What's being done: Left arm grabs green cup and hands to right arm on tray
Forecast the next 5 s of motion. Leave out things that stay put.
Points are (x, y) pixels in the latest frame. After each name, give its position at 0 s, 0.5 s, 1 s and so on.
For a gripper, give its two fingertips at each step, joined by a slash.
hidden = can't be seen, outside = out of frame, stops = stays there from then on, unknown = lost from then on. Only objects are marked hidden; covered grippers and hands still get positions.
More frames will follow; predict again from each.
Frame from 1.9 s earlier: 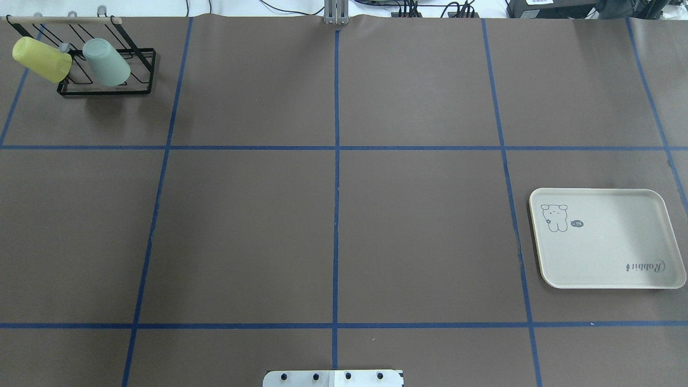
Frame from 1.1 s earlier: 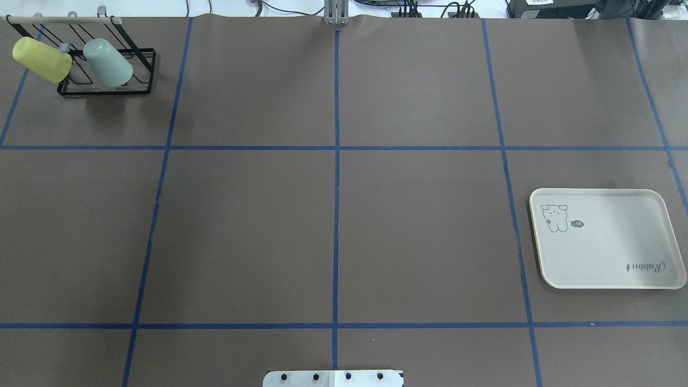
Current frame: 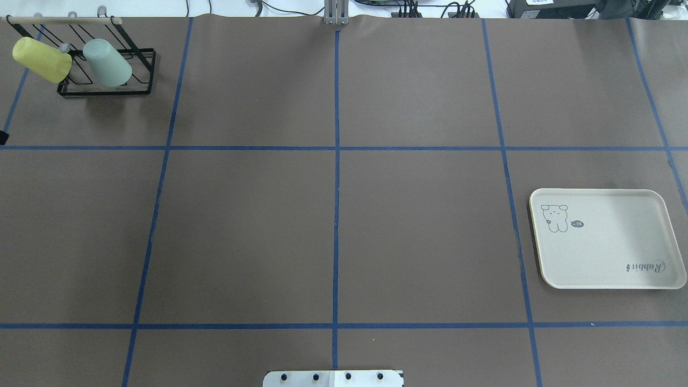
pale green cup: (107, 62) (107, 62) (107, 62) (107, 62) (107, 62) (107, 62) (107, 62) (107, 62) (106, 60) (95, 49) (68, 37)
robot's left gripper: outside/(1, 139) (35, 112)/(76, 120) (76, 88)/(118, 93) (83, 87)/(124, 92) (83, 80)/(124, 84) (76, 71)/(117, 76) (75, 58)/(116, 63) (79, 55)/(120, 59) (80, 56)/(118, 60) (72, 39)/(100, 41) (34, 30)/(65, 30)

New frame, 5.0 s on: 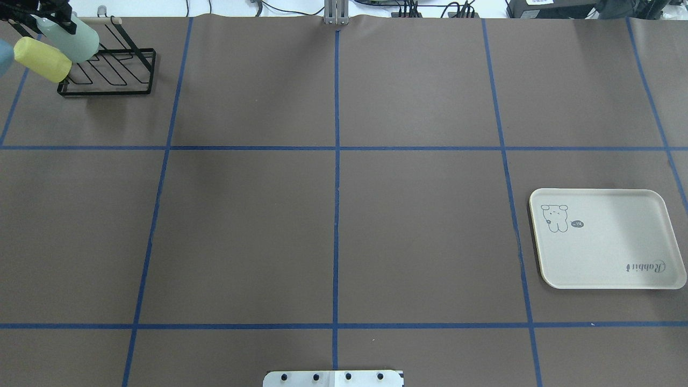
pale green cup: (69, 37) (72, 49) (157, 74) (220, 104) (302, 125) (324, 131) (327, 129) (335, 112) (339, 90) (343, 80) (354, 88)
robot's left gripper: (36, 29)/(67, 30) (34, 40)/(66, 38) (135, 77)/(164, 60) (233, 132)/(260, 106) (290, 143)/(311, 110) (301, 146)/(320, 113) (306, 143)/(325, 107) (315, 133)/(324, 85) (319, 118)/(317, 60) (324, 116)/(320, 57) (336, 126)/(332, 69)
robot's right gripper: outside outside outside (669, 114)/(682, 115) (622, 74)/(639, 82) (537, 58)/(569, 67) (461, 64)/(491, 87) (430, 83)/(454, 114) (420, 82)/(427, 130) (406, 101)/(401, 152) (394, 100)/(387, 151)

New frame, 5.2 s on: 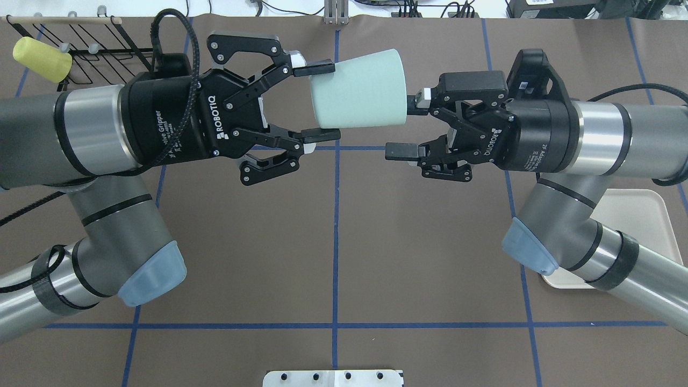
pale green cup: (360, 91) (365, 95) (368, 102) (373, 106) (400, 103) (461, 140) (532, 133) (602, 127) (636, 146) (637, 182) (624, 205)
robot's left gripper: (341, 128)/(337, 70) (346, 132)/(342, 76) (348, 133)/(345, 77) (338, 139)/(330, 55) (333, 135)/(335, 61) (307, 140)/(331, 85) (260, 134)/(299, 99) (207, 126)/(252, 99) (194, 126)/(240, 101) (193, 128)/(239, 103) (197, 133)/(242, 110)
robot's right gripper: (388, 105)/(383, 149) (386, 111)/(381, 147) (383, 127)/(381, 137) (386, 130)/(386, 133) (414, 123)/(413, 125) (477, 151)/(477, 152) (581, 125)/(581, 126) (634, 118)/(635, 118) (659, 143)/(661, 143) (656, 183)/(657, 183) (636, 202)/(637, 202)

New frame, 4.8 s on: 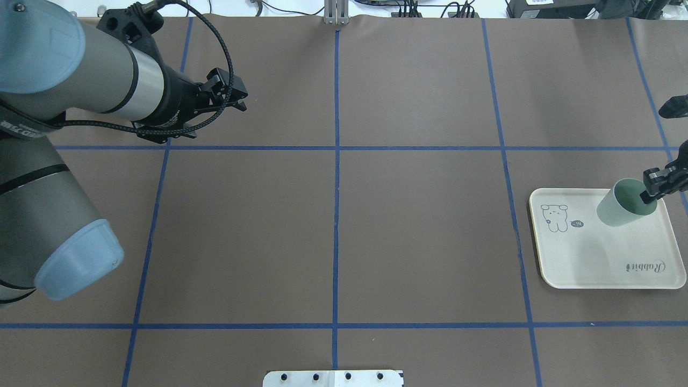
pale green cup: (627, 202) (618, 211) (618, 219) (621, 224) stops
robot's left gripper: (195, 131)/(241, 107) (199, 134)/(245, 110) (204, 132)/(249, 108) (205, 131)/(251, 107) (198, 125)/(245, 105) (116, 110)/(172, 107) outside/(59, 107) outside outside outside outside
robot's right gripper: (643, 199)/(645, 199) (631, 207)/(633, 206) (635, 214)/(637, 213) (630, 216)/(645, 212) (638, 196)/(677, 188) (678, 148)/outside (687, 124)/outside outside outside outside outside

